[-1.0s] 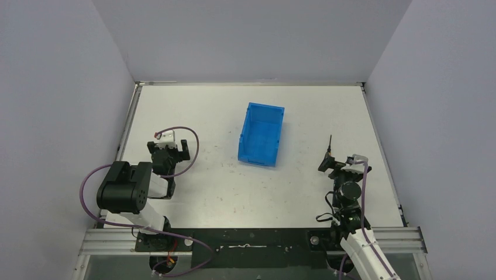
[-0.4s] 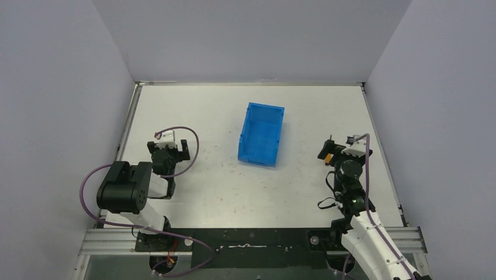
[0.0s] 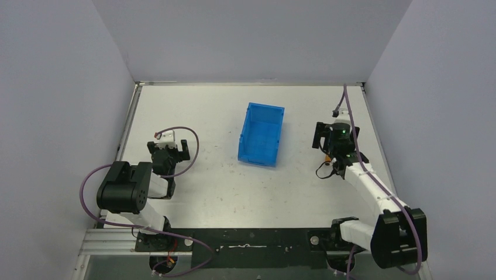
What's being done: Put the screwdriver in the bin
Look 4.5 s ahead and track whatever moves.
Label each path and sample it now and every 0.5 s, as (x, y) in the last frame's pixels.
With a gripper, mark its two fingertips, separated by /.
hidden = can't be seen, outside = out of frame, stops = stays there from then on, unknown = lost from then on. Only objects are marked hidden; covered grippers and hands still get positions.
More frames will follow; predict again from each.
orange-handled screwdriver: (329, 150) (329, 138) (329, 114) (288, 106) hidden hidden (261, 142) stops
right gripper: (319, 125)/(358, 128) (320, 124)/(349, 126) (325, 113)/(336, 114) (287, 109)/(292, 109) (261, 124)/(266, 123) (255, 132)/(264, 130) (250, 125)/(280, 120) (286, 106)/(328, 106) (312, 132)/(352, 139) (322, 143)/(362, 152)

